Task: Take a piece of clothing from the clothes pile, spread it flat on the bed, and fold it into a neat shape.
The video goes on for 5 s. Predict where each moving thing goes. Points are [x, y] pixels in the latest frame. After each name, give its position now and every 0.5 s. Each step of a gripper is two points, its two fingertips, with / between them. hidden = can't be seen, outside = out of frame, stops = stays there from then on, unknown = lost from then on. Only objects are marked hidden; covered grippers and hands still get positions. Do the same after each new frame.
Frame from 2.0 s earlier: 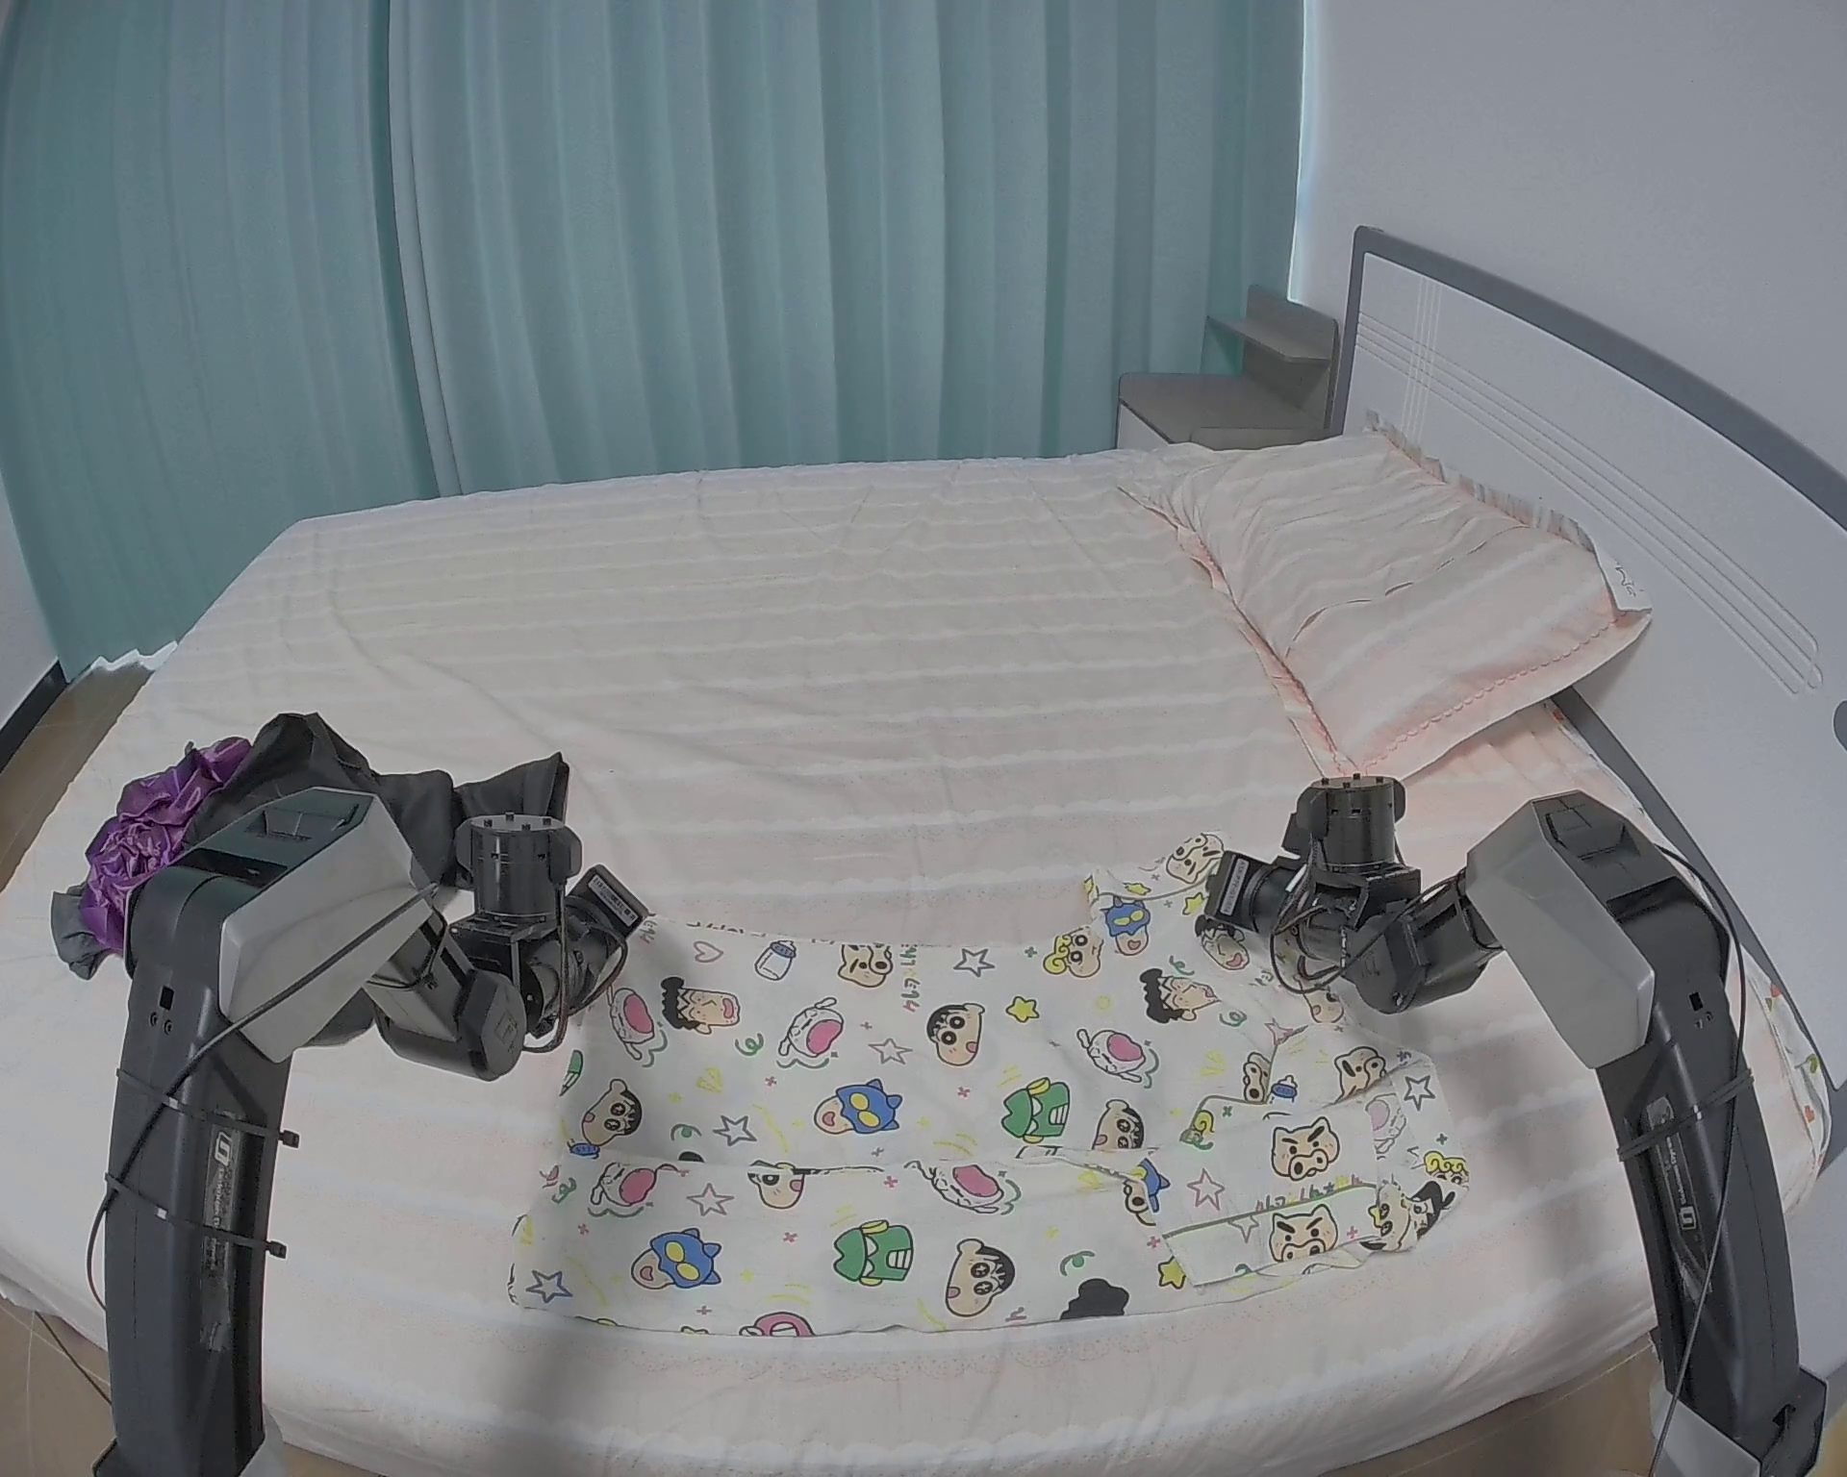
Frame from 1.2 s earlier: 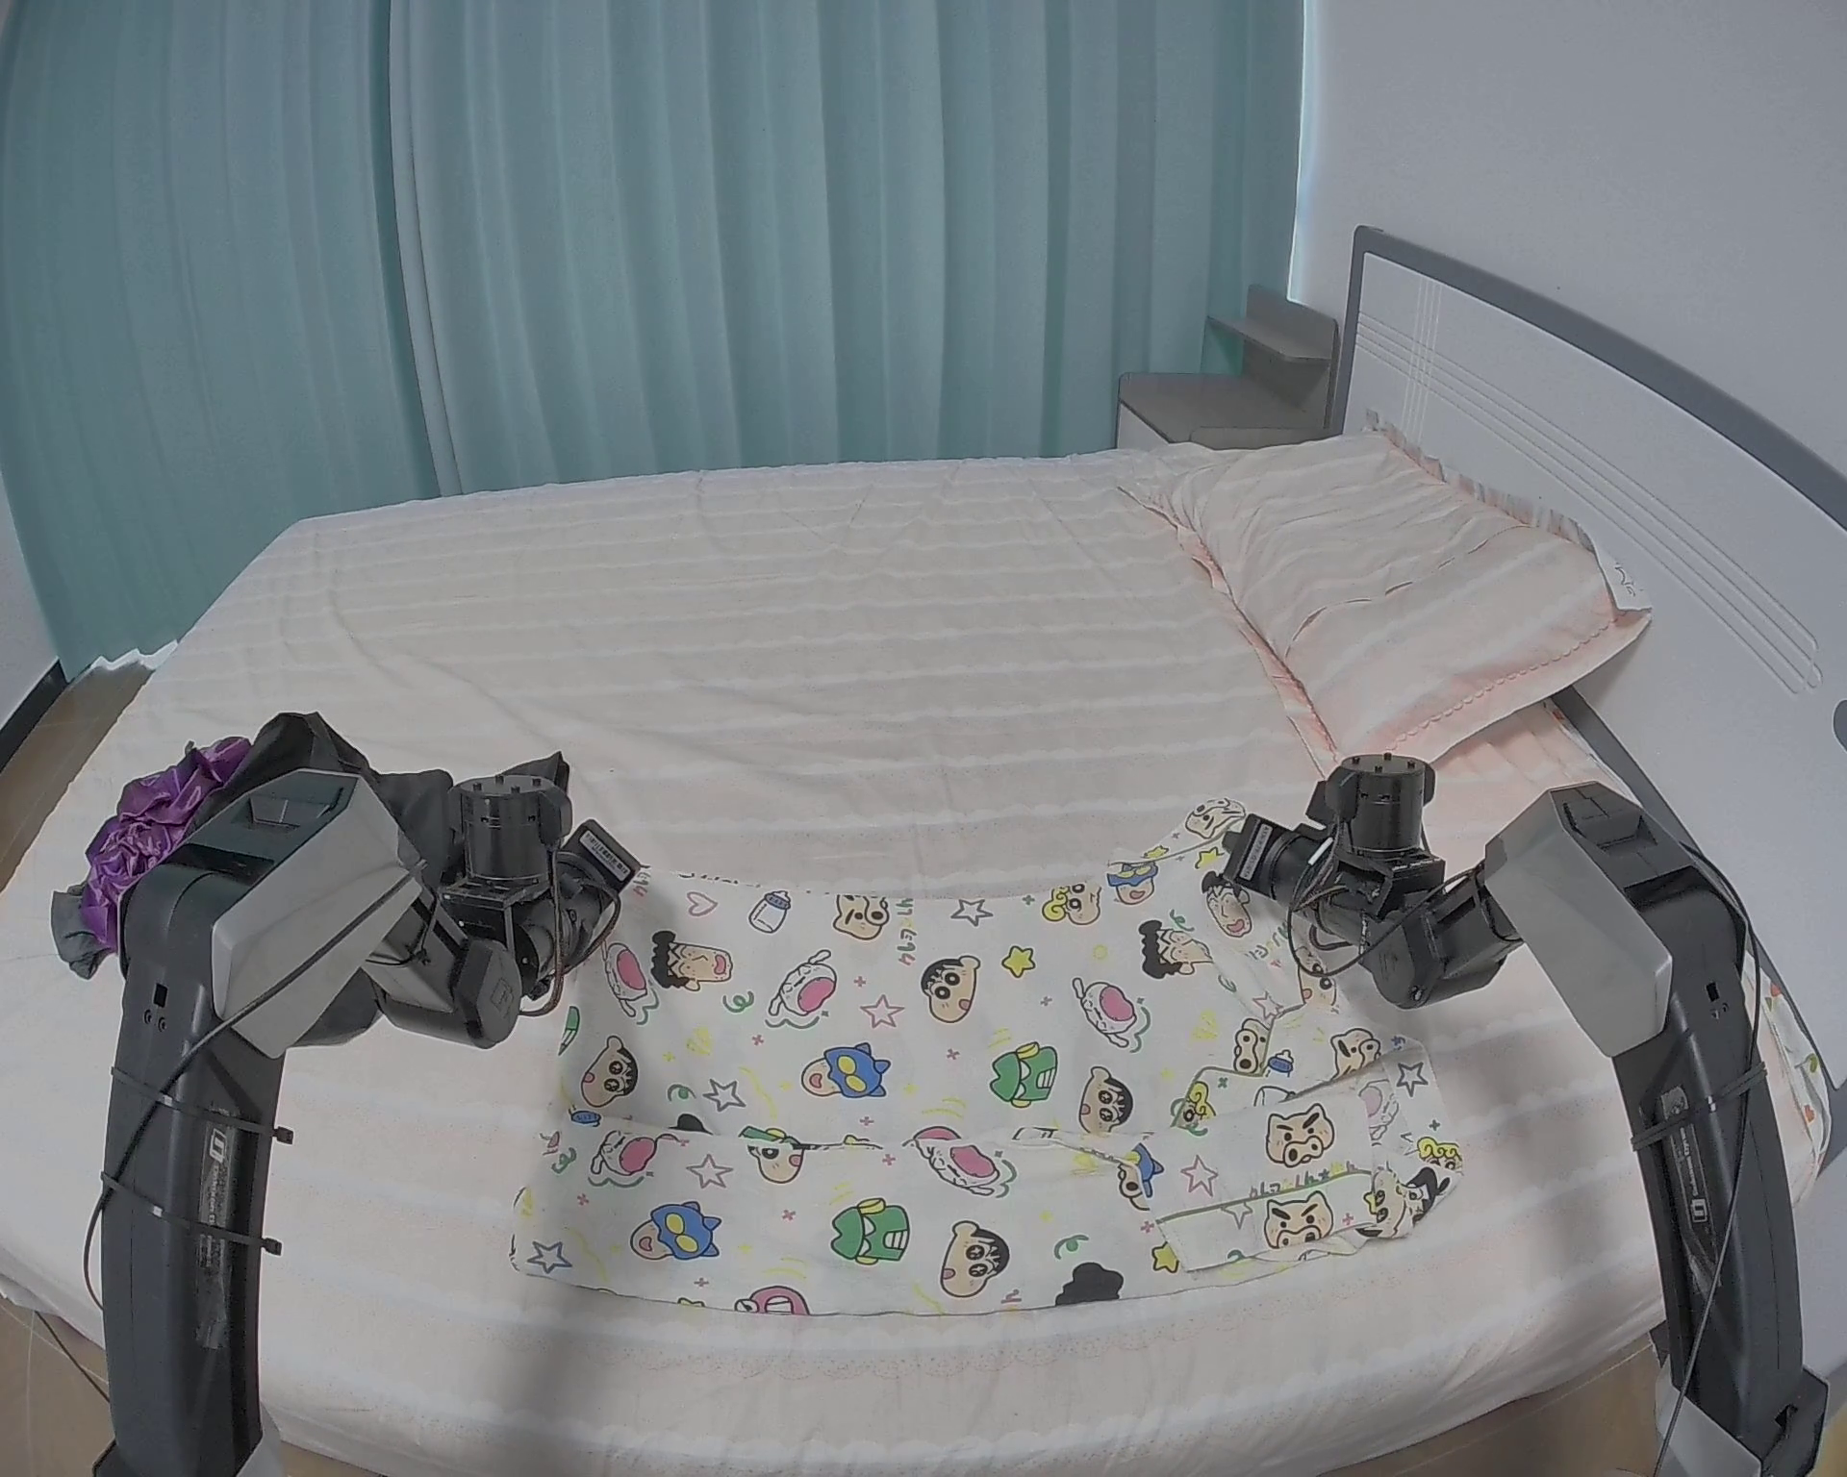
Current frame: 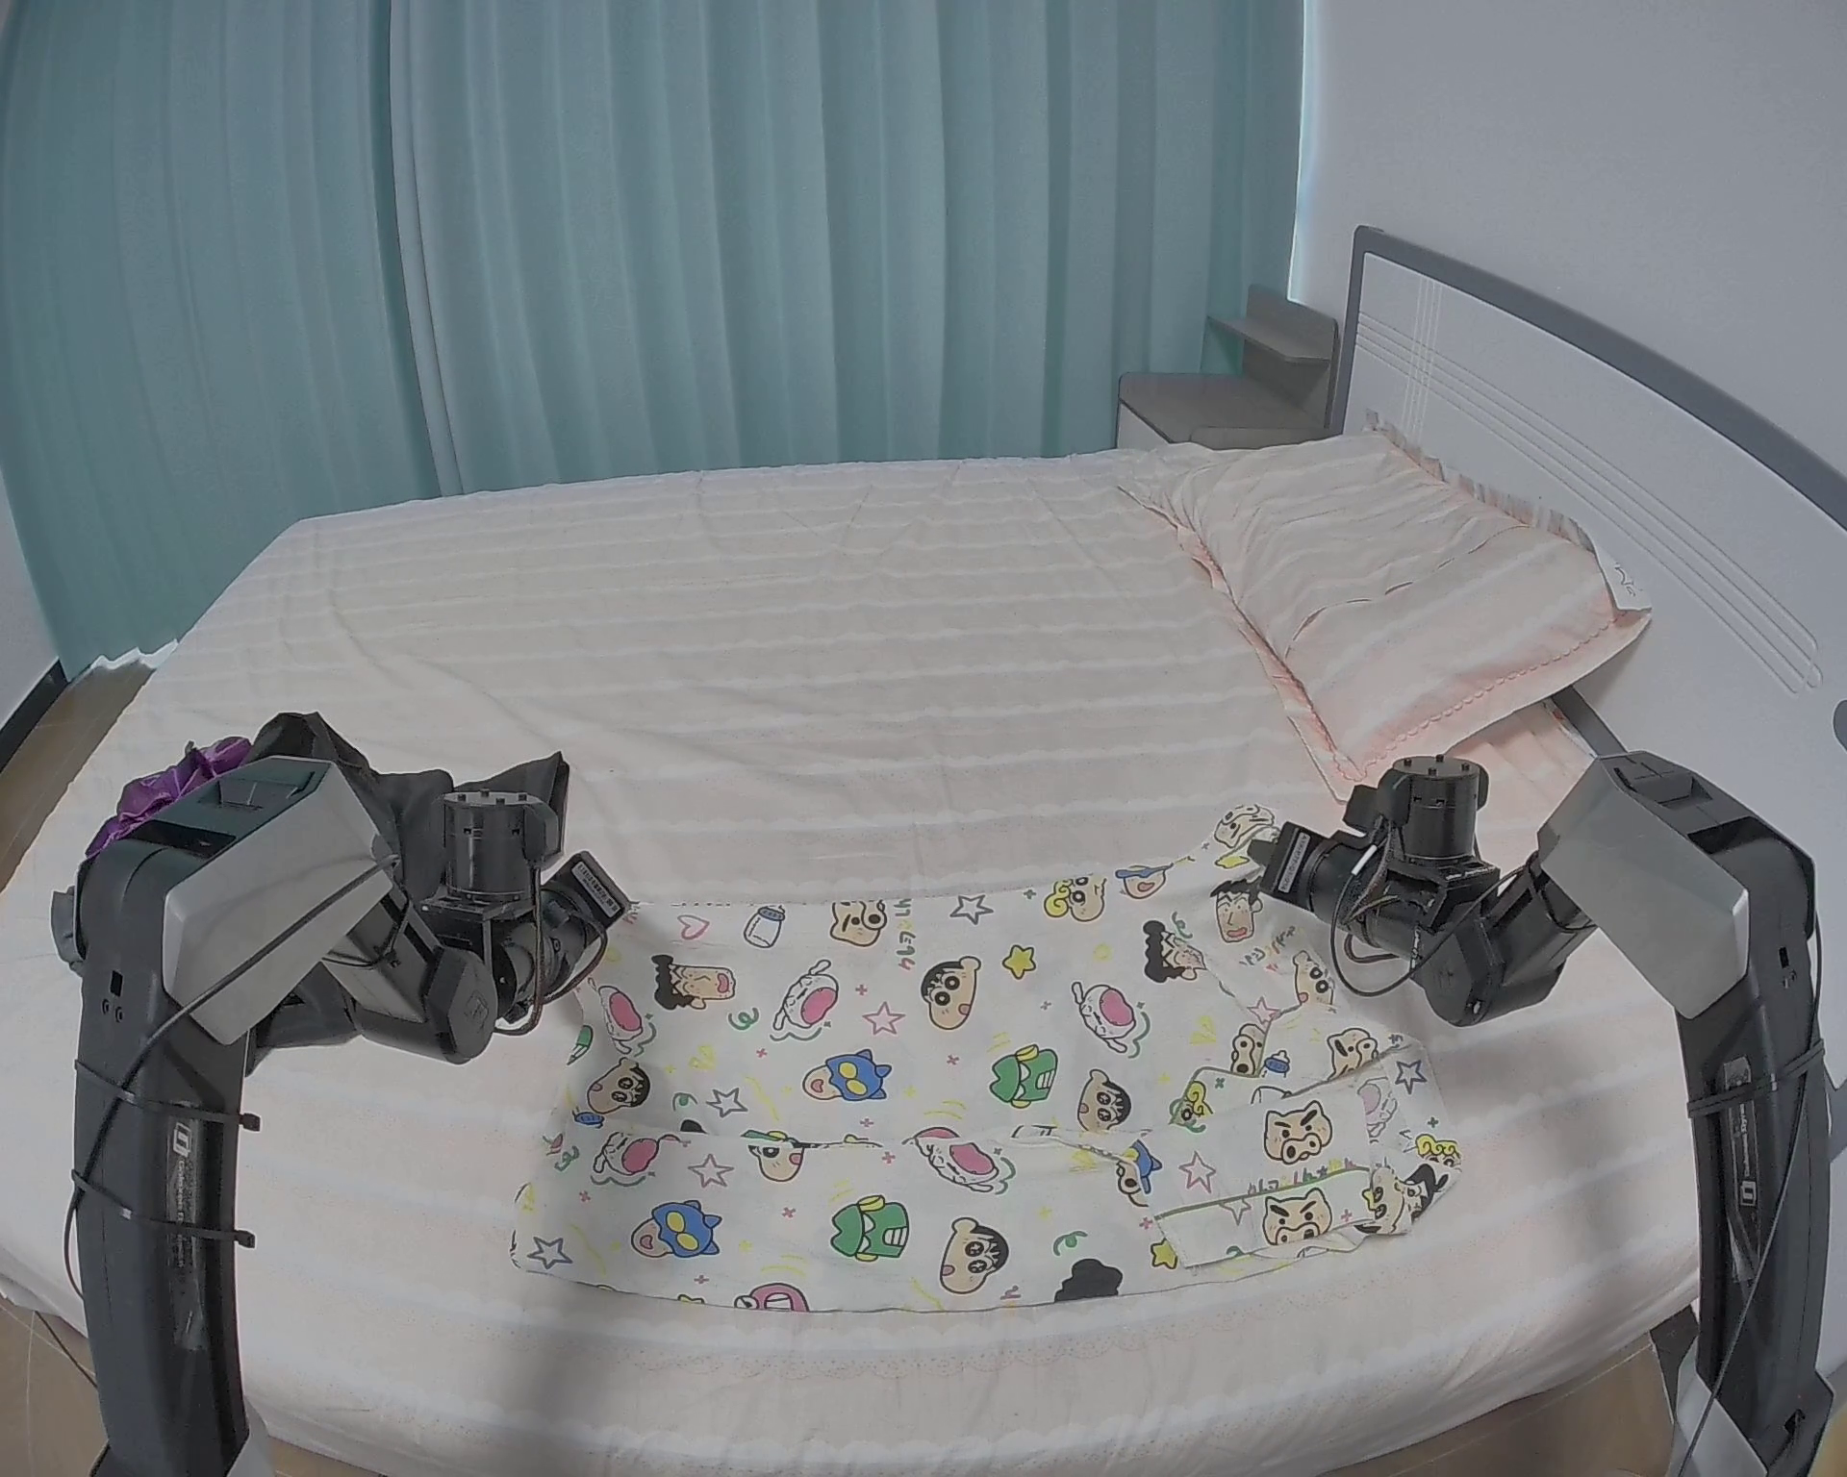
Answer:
white cartoon-print garment: [978, 1088] [981, 1116] [987, 1148] [987, 1160] stops
robot's left gripper: [590, 904]/[593, 901] [582, 959]/[586, 956] [590, 1032]/[594, 1030] [599, 1098]/[604, 1097] [596, 1124]/[601, 1122] [592, 1128]/[597, 1127] [528, 1145]/[637, 1111] [500, 1121]/[569, 1032] [520, 1068]/[564, 962] [525, 1086]/[571, 982] [525, 1087]/[571, 983]
robot's right gripper: [1260, 847]/[1264, 849] [1280, 920]/[1283, 921] [1295, 985]/[1299, 986] [1308, 1040]/[1311, 1040] [1323, 1055]/[1327, 1055] [1338, 1079]/[1342, 1079] [1308, 1072]/[1392, 1068] [1369, 994]/[1451, 1001] [1307, 995]/[1393, 1005] [1289, 1025]/[1371, 1030] [1343, 1004]/[1346, 1004]

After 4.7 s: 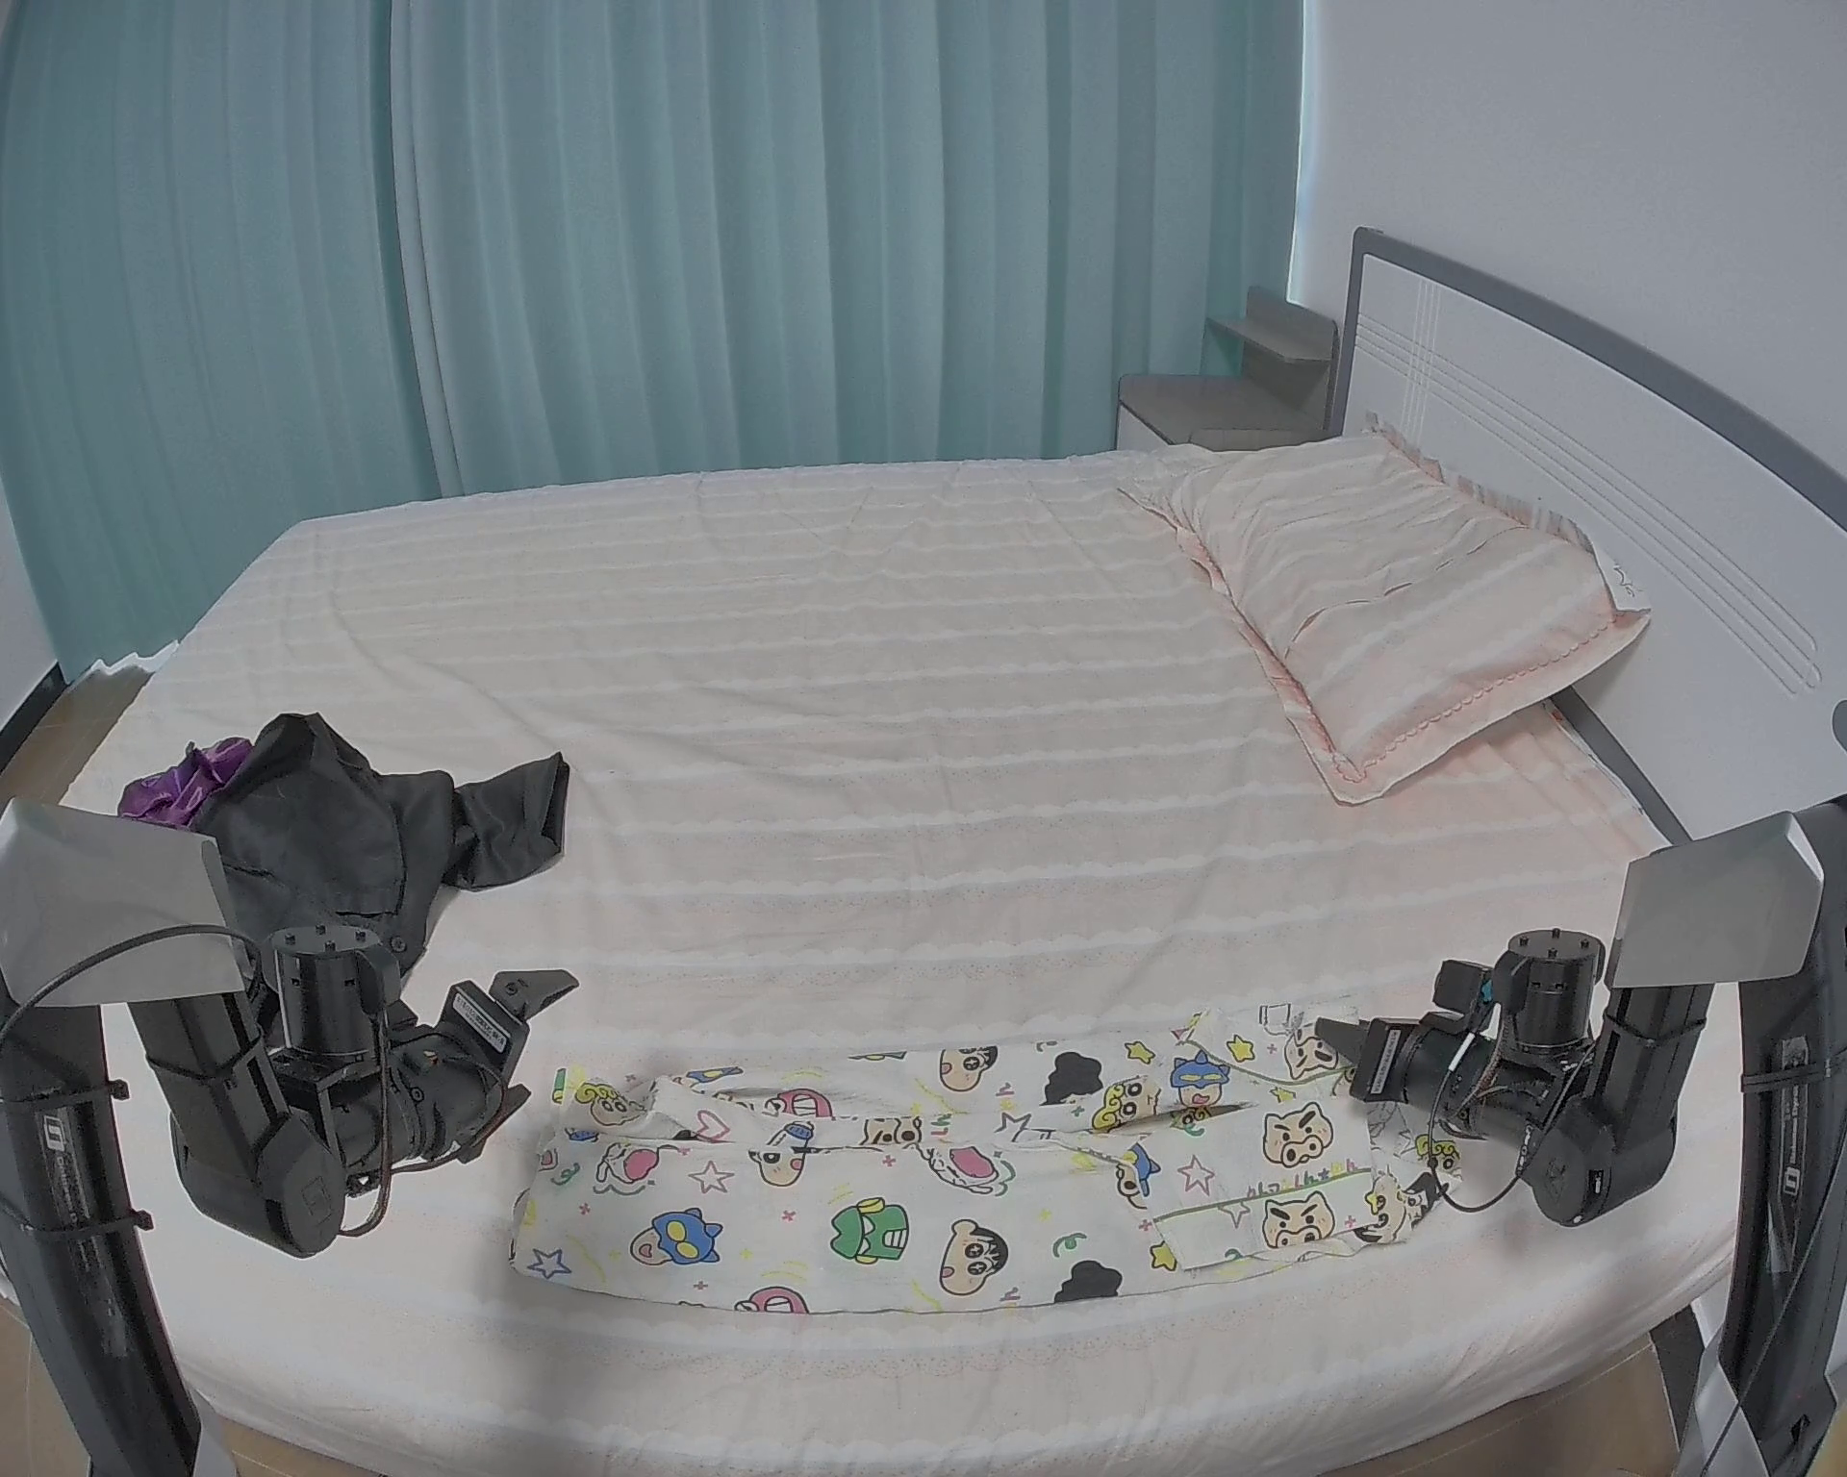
robot's right gripper: [1323, 1023]/[1348, 1024] [1346, 984]/[1349, 984] [1331, 952]/[1334, 952] [1310, 970]/[1317, 970] [1322, 963]/[1409, 976] [1342, 1029]/[1429, 1047] [1332, 1154]/[1421, 1163] [1302, 1191]/[1395, 1193] [1290, 1199]/[1384, 1203] [1345, 1206]/[1352, 1206] [1369, 1213]/[1373, 1214]

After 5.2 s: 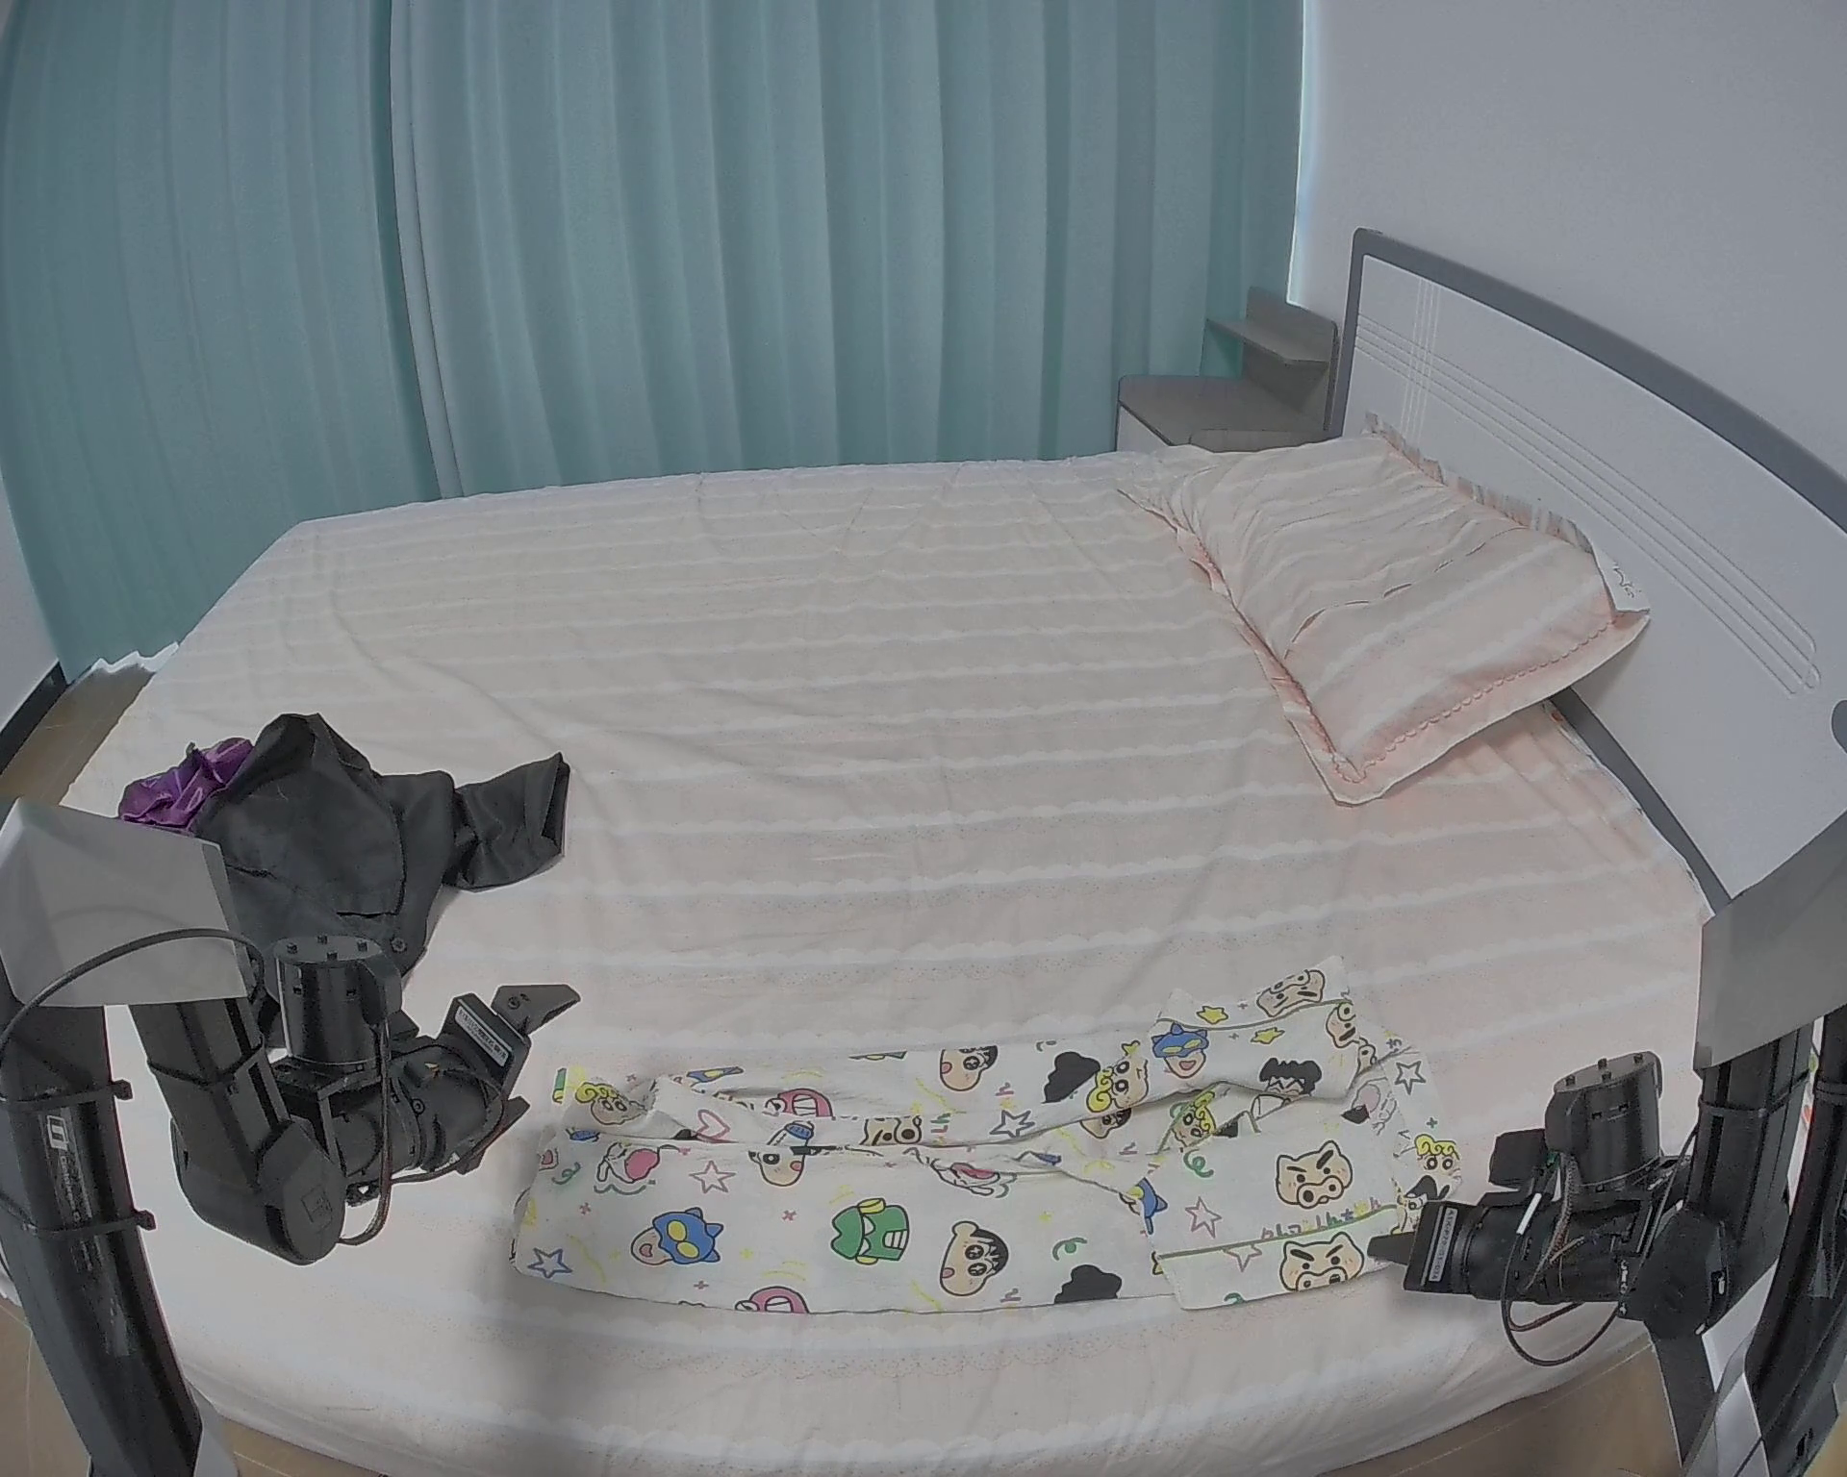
robot's right gripper: [1374, 1244]/[1378, 1245] [1332, 1254]/[1400, 1259] [1346, 1099]/[1433, 1119] [1311, 1013]/[1397, 1037] [1325, 1038]/[1352, 1045] [1371, 1001]/[1374, 1002] [1338, 966]/[1393, 986] [1354, 1046]/[1431, 1080] [1309, 1050]/[1384, 1096] [1295, 1032]/[1350, 1068] [1345, 1061]/[1349, 1063]

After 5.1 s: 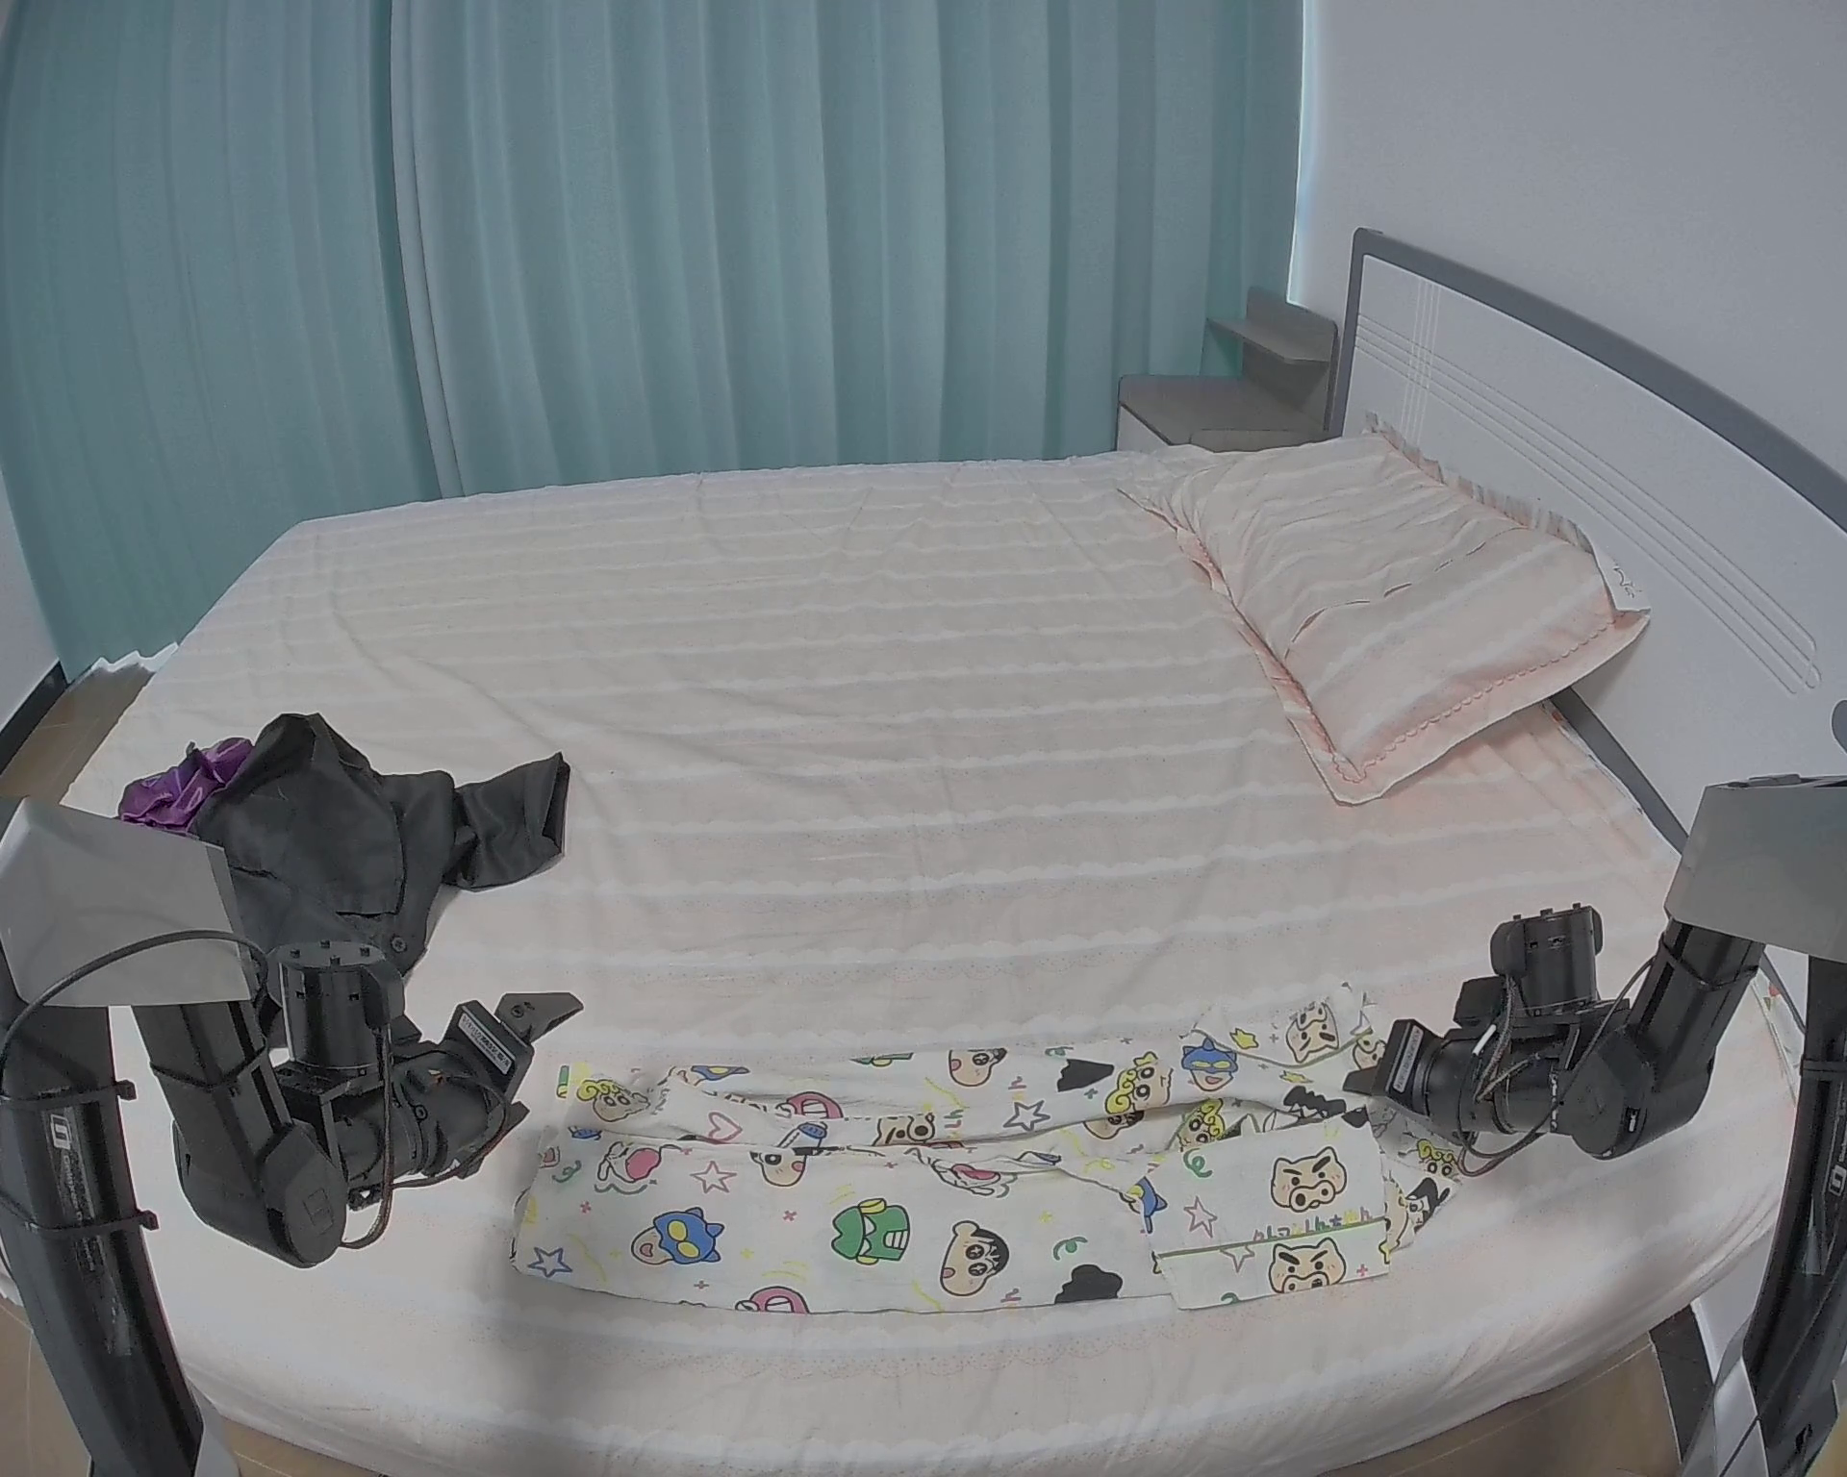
white cartoon-print garment: [1001, 1166] [1001, 1166] [1001, 1156] [999, 1131] [1054, 1119] [1108, 1147] [1120, 1184] [1120, 1209] stops
robot's left gripper: [525, 1104]/[576, 1006] [525, 1104]/[576, 1006] [527, 1107]/[580, 1009] [529, 1108]/[584, 1012] [526, 1109]/[580, 1012] [527, 1109]/[584, 1013] [626, 1091]/[714, 1024] [704, 1111]/[816, 1085] [709, 1138]/[818, 1115] [740, 1157]/[744, 1156] [711, 1126]/[716, 1125]
robot's right gripper: [1350, 1081]/[1354, 1083] [1342, 1073]/[1401, 1101] [1344, 1006]/[1423, 1067] [1345, 971]/[1420, 1036] [1358, 937]/[1432, 1005] [1363, 917]/[1436, 986] stops

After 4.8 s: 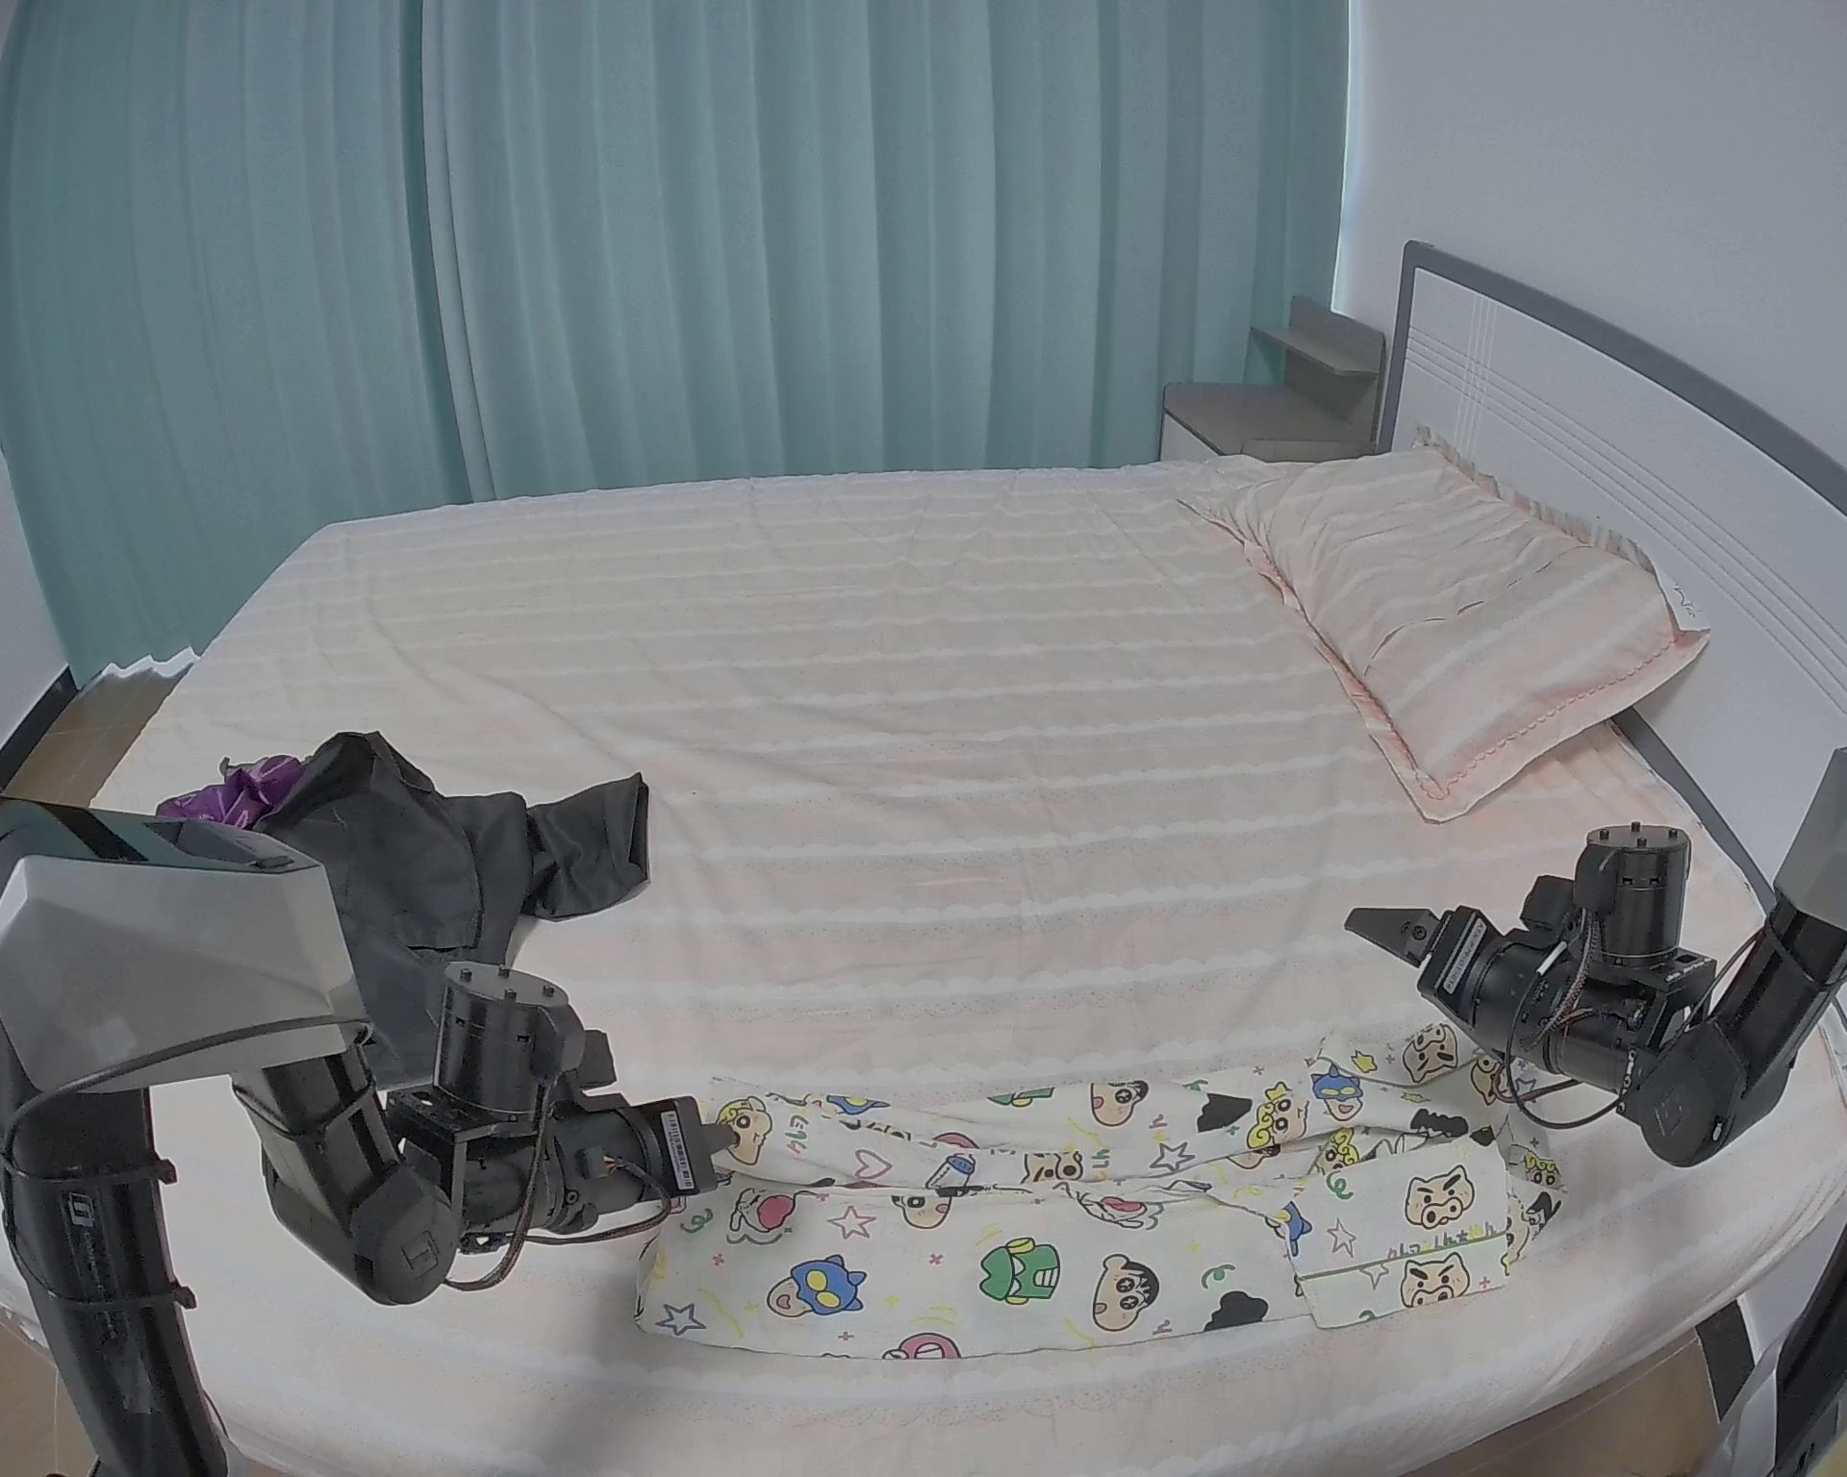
robot's left gripper: [723, 1133]/[728, 1132] [700, 1151]/[706, 1150] [646, 1211]/[755, 1199] [682, 1105]/[797, 1083] [732, 1165]/[850, 1151] [732, 1237]/[855, 1242] [686, 1293]/[808, 1327] [704, 1171]/[824, 1166] [811, 1137]/[935, 1108] [884, 1203]/[1012, 1184] [857, 1285]/[984, 1291]

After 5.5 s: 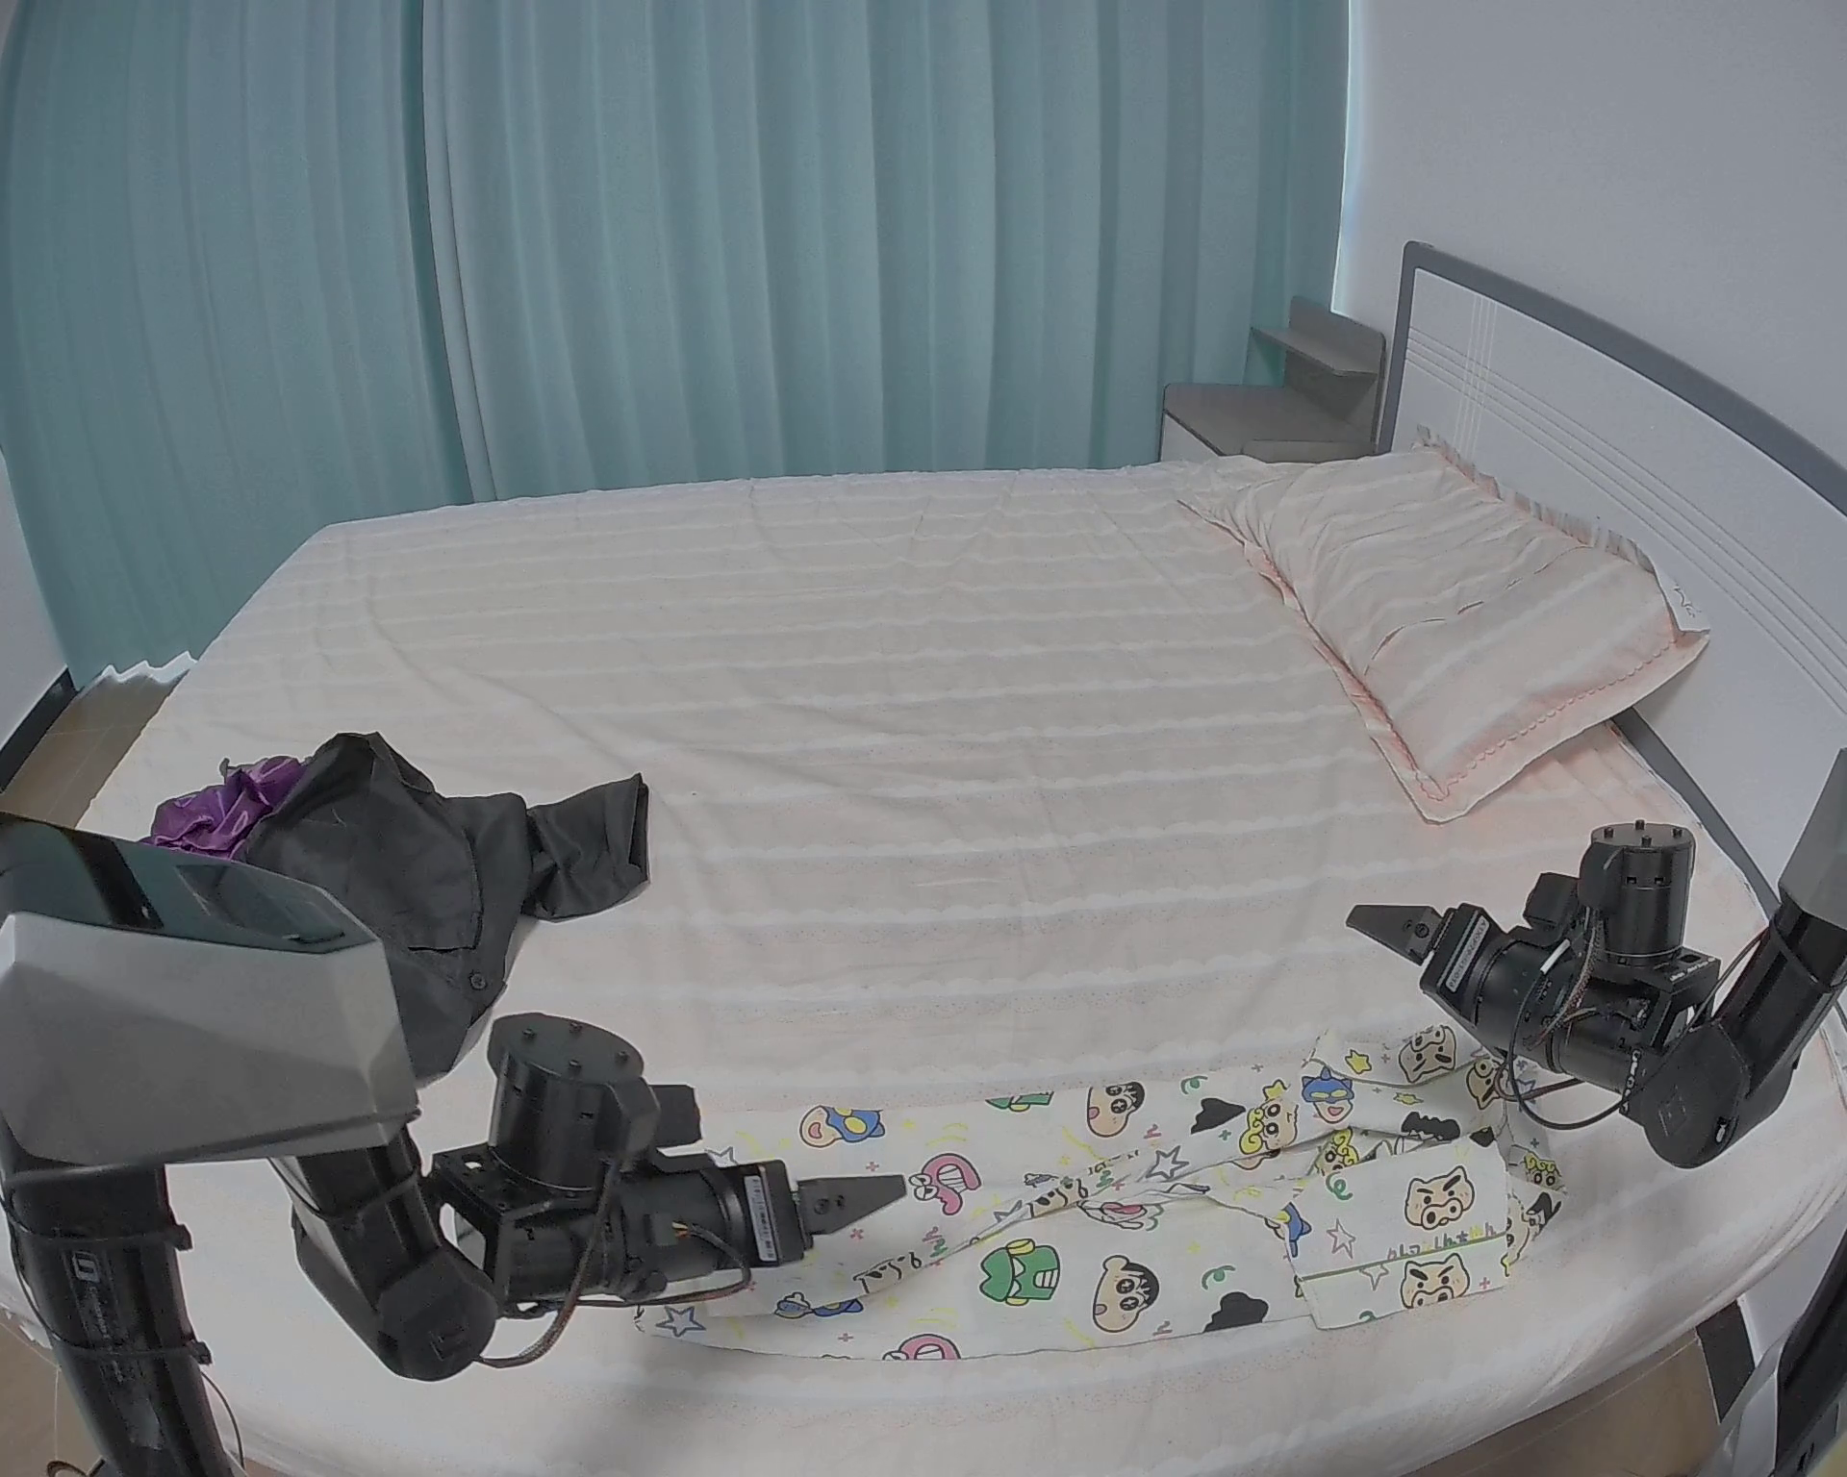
robot's left gripper: [779, 1200]/[899, 1185] [669, 1212]/[783, 1188] [659, 1218]/[773, 1198] [678, 1182]/[791, 1160] [713, 1152]/[718, 1150] [707, 1126]/[712, 1124] [661, 1134]/[757, 1103] [655, 1180]/[770, 1150] [684, 1197]/[797, 1166] [680, 1215]/[795, 1190] [678, 1217]/[792, 1191]

